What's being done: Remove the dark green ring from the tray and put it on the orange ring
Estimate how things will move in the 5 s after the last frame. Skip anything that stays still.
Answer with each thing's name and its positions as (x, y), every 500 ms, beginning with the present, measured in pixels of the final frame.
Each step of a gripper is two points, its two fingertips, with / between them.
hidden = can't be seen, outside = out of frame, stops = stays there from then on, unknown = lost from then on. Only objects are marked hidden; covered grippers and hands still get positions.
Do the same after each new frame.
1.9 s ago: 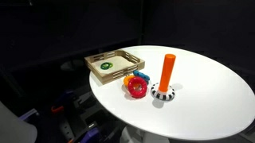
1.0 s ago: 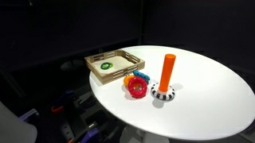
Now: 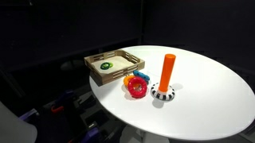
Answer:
gripper: outside (99, 0)/(88, 3) (105, 21)/(95, 21) (107, 39)/(97, 36) (107, 52)/(99, 47) (107, 54)/(99, 49) (108, 59)/(100, 55) (108, 64)/(100, 60) (109, 67)/(101, 63) (110, 67)/(102, 63) (110, 68)/(104, 64)

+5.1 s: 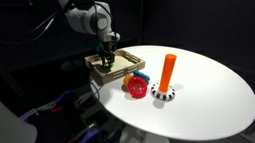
dark green ring: (106, 66) (110, 63) (116, 60) (121, 59) (127, 65) (133, 72) (136, 74) (135, 76) (134, 79) stops
gripper: (110, 68)/(104, 64) (114, 65)/(108, 61) (120, 61)/(114, 57) (125, 61)/(120, 56) (130, 69)/(126, 64) (138, 76)/(133, 69) (140, 78)/(135, 71) (140, 80)/(134, 71) (139, 79)/(132, 70) (129, 70)/(122, 61) (117, 64)/(111, 55)

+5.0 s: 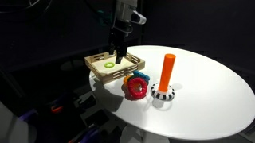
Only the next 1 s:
gripper: (117, 64)/(111, 55) (110, 48)/(104, 42) (103, 29)/(97, 26)

